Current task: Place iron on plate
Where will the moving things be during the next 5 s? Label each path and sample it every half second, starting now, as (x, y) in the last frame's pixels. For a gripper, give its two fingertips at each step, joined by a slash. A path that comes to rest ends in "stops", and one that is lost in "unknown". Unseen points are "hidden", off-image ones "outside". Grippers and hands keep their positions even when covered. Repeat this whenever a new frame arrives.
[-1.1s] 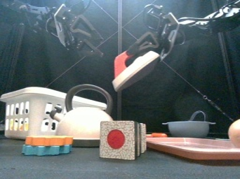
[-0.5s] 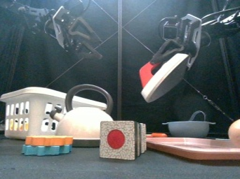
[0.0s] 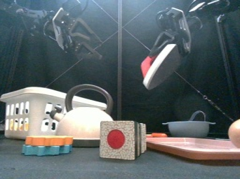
toy iron with red handle: (161, 67) (168, 59) (170, 75) (172, 92) (174, 108) (172, 118) (170, 127) (170, 127) (170, 127) (171, 127) (173, 126)
left gripper: (102, 43)/(101, 58) (100, 41)/(99, 55) (97, 43)/(97, 57) (95, 45)/(95, 59) (93, 47)/(93, 61) (93, 47)/(93, 61) stops
right gripper: (150, 56)/(155, 62) (157, 50)/(164, 55) (158, 63)/(164, 68) (158, 76)/(165, 80) (158, 89)/(165, 93) (160, 90)/(167, 93) (161, 90)/(169, 94) (164, 99)/(173, 102) (167, 108)/(175, 109) (170, 112)/(178, 113) (172, 111)/(179, 112)

